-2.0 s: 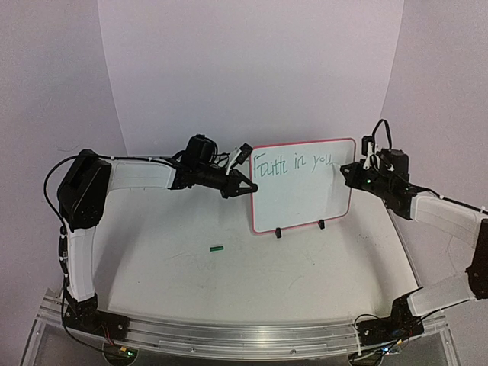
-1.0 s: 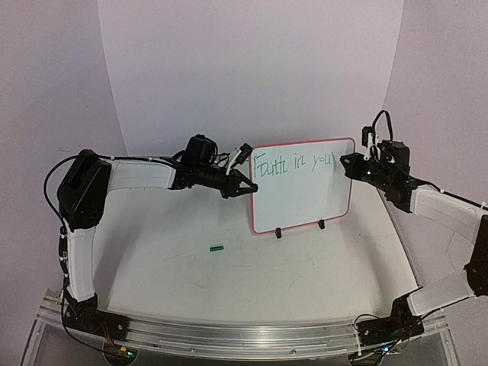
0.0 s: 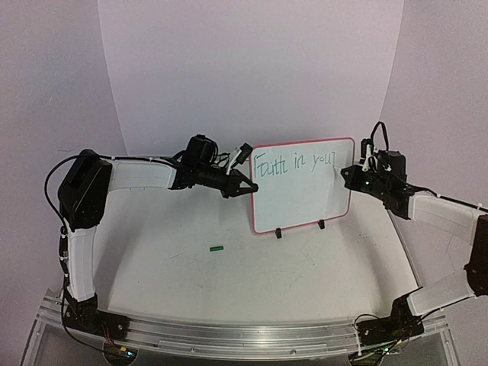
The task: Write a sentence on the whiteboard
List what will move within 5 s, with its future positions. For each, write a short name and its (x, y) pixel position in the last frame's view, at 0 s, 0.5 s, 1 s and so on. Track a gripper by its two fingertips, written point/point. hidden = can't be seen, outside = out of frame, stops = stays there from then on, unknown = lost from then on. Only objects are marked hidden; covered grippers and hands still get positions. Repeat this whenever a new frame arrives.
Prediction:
white marker pen: (342, 172) (343, 165) (344, 163) (343, 164) (327, 175) (311, 186) (292, 196) (282, 196) (276, 195) (276, 198) (278, 200)
right gripper: (340, 173)/(342, 169) (341, 167)/(343, 163) (343, 165)/(344, 161) (342, 165)/(342, 162) (325, 176)/(326, 172) (308, 187)/(309, 183) (288, 197)/(290, 193) (279, 198)/(280, 193) (273, 196)/(273, 192) (273, 200)/(274, 196) (275, 202)/(276, 198)

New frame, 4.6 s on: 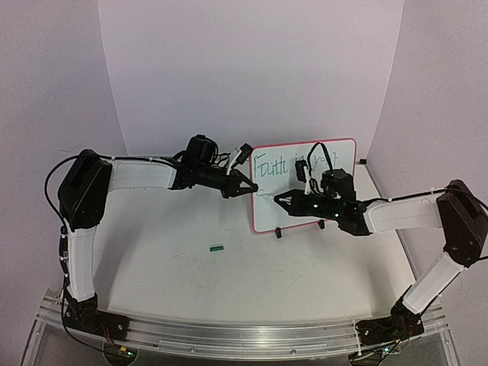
white marker pen: (277, 199) (279, 200) (279, 198) (280, 191) (281, 197) (282, 197) (284, 196) (284, 197) (283, 199) (284, 204) (286, 203)
right gripper: (274, 201)/(274, 197) (276, 202)/(277, 198) (276, 200)/(277, 196) (278, 193)/(279, 189) (278, 199)/(279, 194) (279, 199)/(281, 194) (281, 197)/(283, 194) (281, 199)/(282, 195) (281, 200)/(281, 196) (281, 206)/(282, 201) (283, 205)/(284, 200)

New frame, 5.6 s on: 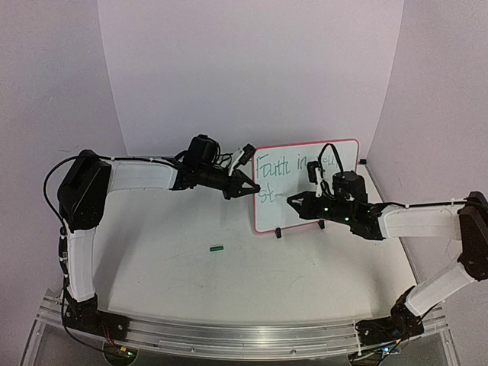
white marker pen: (289, 201) (288, 197) (290, 199) (290, 203) (291, 198) (292, 197) stops
right gripper: (287, 202)/(287, 197) (286, 199)/(287, 195) (287, 200)/(288, 196) (288, 204)/(289, 200) (289, 200)/(290, 196) (290, 198)/(290, 194) (295, 198)/(296, 193) stops

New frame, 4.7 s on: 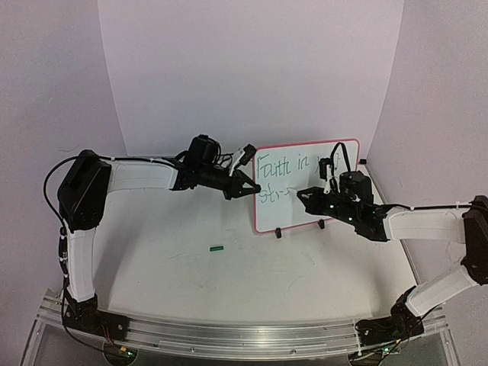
white marker pen: (299, 194) (294, 199) (296, 203) (299, 200) (302, 197) (303, 198) (303, 202) (304, 197) (306, 196) (308, 199) (311, 199)
right gripper: (297, 196)/(297, 191) (292, 200)/(294, 196) (294, 205)/(295, 200) (297, 201)/(298, 197) (299, 197)/(301, 194) (301, 200)/(302, 196) (301, 203)/(302, 199) (302, 199)/(303, 194) (304, 198)/(305, 193) (306, 200)/(307, 196) (309, 200)/(311, 196)

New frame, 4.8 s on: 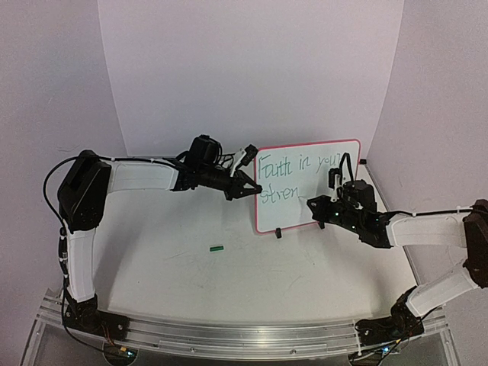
white marker pen: (308, 203) (314, 194) (315, 200) (317, 194) (316, 194) (315, 194) (315, 194) (314, 202) (315, 201) (317, 189) (319, 193)
right gripper: (307, 204)/(308, 200) (312, 195)/(313, 191) (313, 201)/(313, 197) (315, 196)/(316, 192) (314, 196)/(315, 192) (313, 196)/(314, 192) (313, 195)/(314, 191) (312, 204)/(313, 200) (313, 203)/(314, 199) (315, 191)/(316, 187) (317, 195)/(318, 191)

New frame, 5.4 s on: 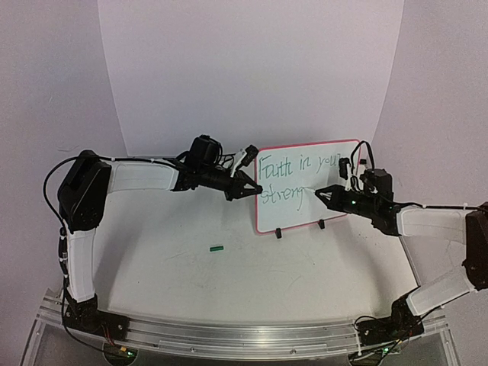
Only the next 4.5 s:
white marker pen: (317, 193) (318, 193) (319, 192) (320, 192) (322, 193) (326, 193) (327, 184) (326, 187) (324, 196) (326, 195)
right gripper: (315, 194)/(316, 190) (316, 194)/(316, 190) (317, 194)/(318, 189) (318, 193)/(319, 189) (319, 194)/(321, 190) (323, 195)/(324, 191) (325, 185)/(326, 182) (324, 188)/(325, 184) (322, 198)/(324, 194) (324, 196)/(325, 192)

